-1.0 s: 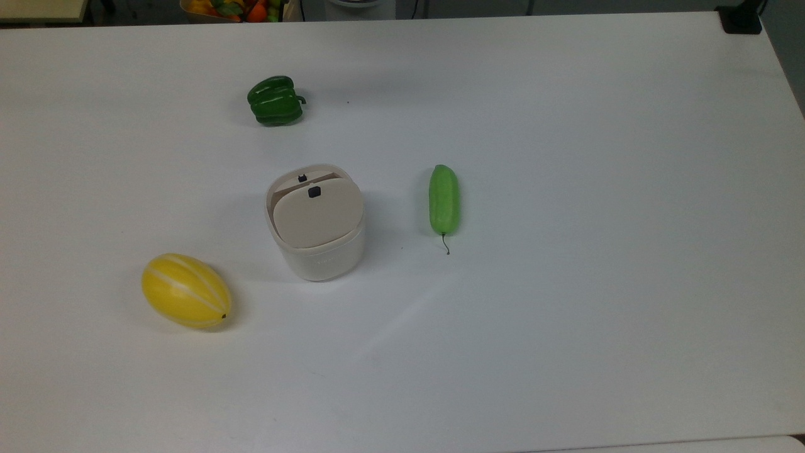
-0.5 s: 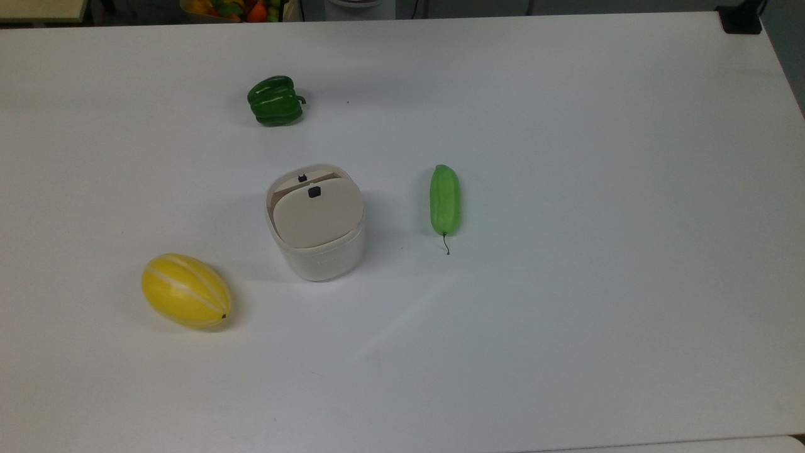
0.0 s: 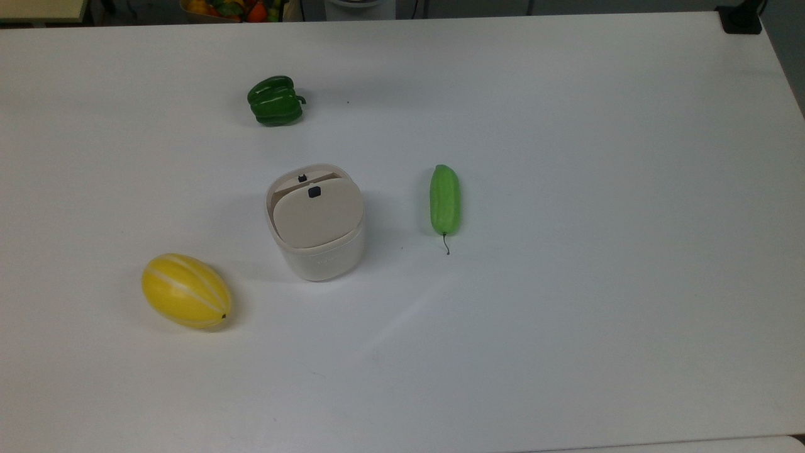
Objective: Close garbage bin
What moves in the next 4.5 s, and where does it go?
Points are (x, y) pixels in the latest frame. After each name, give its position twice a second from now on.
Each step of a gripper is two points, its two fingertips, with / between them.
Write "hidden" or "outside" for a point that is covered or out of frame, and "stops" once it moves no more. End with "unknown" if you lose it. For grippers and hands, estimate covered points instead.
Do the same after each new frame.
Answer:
gripper: (217, 2)/(271, 6) (247, 12)/(254, 13) (273, 98)/(274, 98) (307, 192)/(307, 191) (327, 207)/(328, 207) (313, 183)/(313, 183) (315, 190)/(315, 190) (315, 191)/(315, 191) (272, 149)/(283, 148) (199, 16)/(254, 18)

